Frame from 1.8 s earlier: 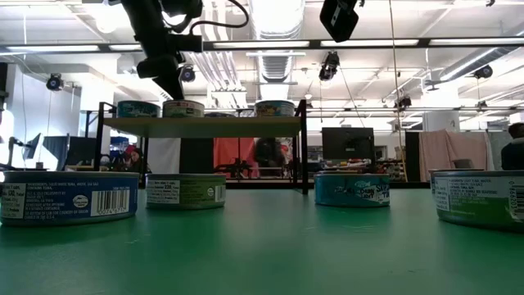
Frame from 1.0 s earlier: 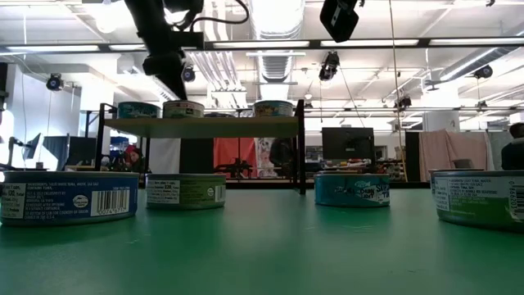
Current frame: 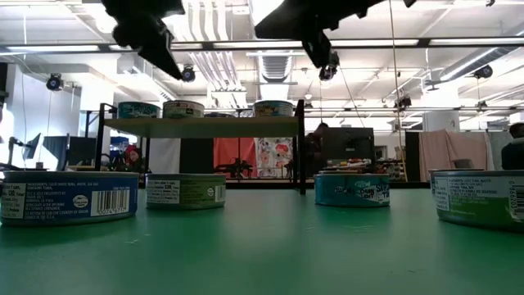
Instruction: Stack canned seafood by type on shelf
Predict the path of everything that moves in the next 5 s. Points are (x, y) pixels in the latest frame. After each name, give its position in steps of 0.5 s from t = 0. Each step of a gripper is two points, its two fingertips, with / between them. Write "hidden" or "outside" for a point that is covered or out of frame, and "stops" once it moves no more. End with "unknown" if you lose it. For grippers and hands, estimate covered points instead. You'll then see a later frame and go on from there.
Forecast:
robot's left gripper: (181, 79)/(181, 79) (194, 88)/(194, 88) (192, 96)/(192, 96) (193, 102)/(193, 102) (192, 102)/(192, 102) (190, 104)/(190, 104) (189, 105)/(189, 105) (189, 105)/(189, 105) (188, 103)/(188, 103) (178, 89)/(178, 89) (181, 102)/(181, 102)
robot's right gripper: (255, 33)/(255, 33) (265, 32)/(265, 32) (266, 34)/(266, 34) stops

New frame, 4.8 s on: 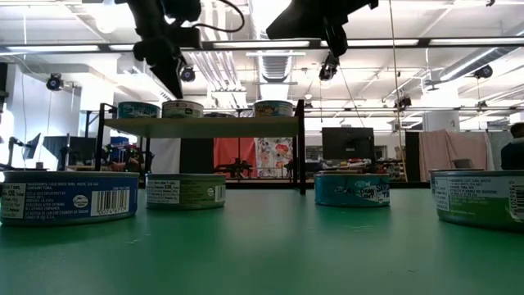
robot's left gripper: (180, 99)/(180, 99) (181, 104)/(181, 104) (181, 104)/(181, 104) (180, 105)/(180, 105) (179, 107)/(179, 107) (181, 107)/(181, 107) (182, 106)/(182, 106) (174, 91)/(174, 91) (169, 63)/(169, 63) (155, 54)/(155, 54) (137, 49)/(137, 49)
robot's right gripper: (267, 37)/(268, 37) (268, 38)/(268, 38) (268, 39)/(269, 39) (268, 39)/(269, 39) (268, 39)/(269, 39) (269, 39)/(269, 39) (269, 39)/(269, 39) (273, 51)/(274, 51) (288, 76)/(288, 76) (301, 94)/(302, 94) (316, 89)/(316, 89)

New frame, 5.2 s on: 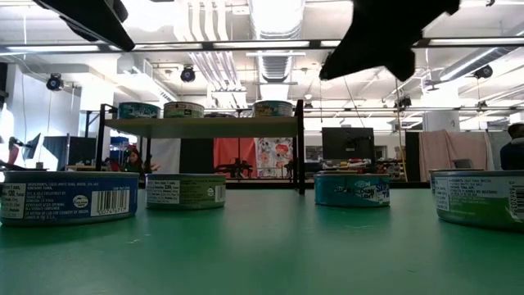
robot's left gripper: (131, 47)/(131, 47) (131, 77)/(131, 77) (136, 85)/(136, 85) (150, 74)/(150, 74) (141, 43)/(141, 43) outside (134, 6)/(134, 6) (165, 46)/(165, 46) (134, 35)/(134, 35) outside outside
robot's right gripper: (325, 76)/(325, 76) (334, 63)/(334, 63) (334, 64)/(334, 64) (335, 66)/(335, 66) (346, 85)/(347, 85) (355, 101)/(356, 101) (352, 93)/(358, 97) (356, 90)/(357, 91) (358, 77)/(360, 90) (370, 81)/(367, 101) (374, 89)/(385, 112)

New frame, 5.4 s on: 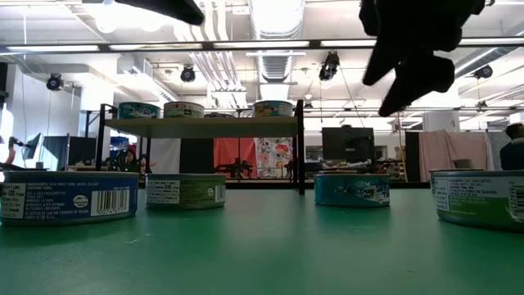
teal tuna can: (352, 190) (352, 190) (352, 190) (352, 190) (352, 190) (352, 190) (351, 190) (349, 189) (345, 187) (340, 184) (337, 182)
robot's left gripper: (202, 21)/(202, 21) (276, 82)/(276, 82) (310, 124)/(310, 124) (329, 161)/(329, 161) (325, 167)/(325, 167) (329, 164)/(329, 164) (325, 170)/(325, 170) (317, 179)/(317, 179) stops
robot's right gripper: (368, 87)/(383, 115) (393, 109)/(409, 129) (381, 147)/(403, 171) (375, 152)/(398, 182) (366, 151)/(389, 179) (362, 167)/(385, 193) (355, 172)/(378, 200) (354, 169)/(376, 199) (347, 158)/(368, 192) (340, 151)/(355, 180) (344, 158)/(352, 174)

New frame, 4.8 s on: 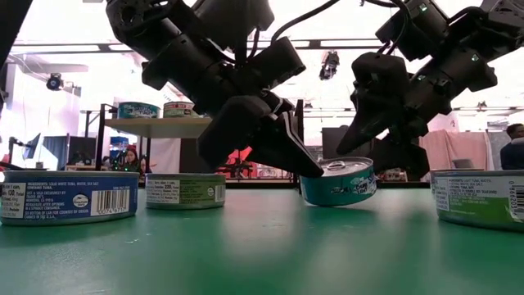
teal tuna can: (337, 182) (337, 181) (317, 172) (304, 167) (302, 168) (303, 168) (307, 167) (319, 136) (314, 94) (300, 55) (286, 47)
robot's left gripper: (317, 182)/(317, 182) (316, 184)/(316, 184) (309, 190)/(309, 190) (294, 207)/(294, 207) (295, 206)/(295, 206) (296, 204)/(296, 204) (301, 194)/(301, 194) (295, 142)/(295, 142) (236, 38)/(236, 38) (182, 39)/(182, 39) (150, 23)/(150, 23)
robot's right gripper: (342, 155)/(353, 176) (346, 158)/(353, 174) (351, 157)/(364, 186) (355, 163)/(373, 195) (341, 159)/(339, 166) (315, 165)/(311, 165) (311, 165)/(310, 165) (327, 142)/(328, 147) (316, 63)/(317, 81) (304, 38)/(305, 60) (291, 42)/(292, 62)

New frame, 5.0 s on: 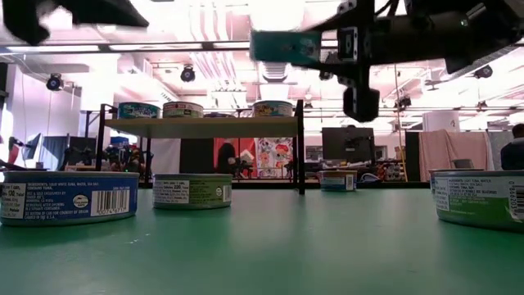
teal tuna can: (286, 47) (261, 13) (210, 31) (189, 18) (185, 14) (185, 13) (185, 14) (184, 14) (168, 21) (153, 27) (139, 34)
robot's left gripper: (150, 23)/(150, 23) outside outside outside outside/(160, 23) outside/(164, 19) outside/(167, 28) (179, 9)/(173, 28) outside/(166, 11) outside (138, 31)/(134, 41)
robot's right gripper: (291, 42)/(292, 62) (267, 10)/(269, 31) (219, 24)/(222, 47) (195, 20)/(194, 41) (193, 12)/(192, 31) (194, 10)/(192, 30) (194, 12)/(192, 31) (194, 11)/(192, 32) outside/(191, 37) outside/(194, 27) outside

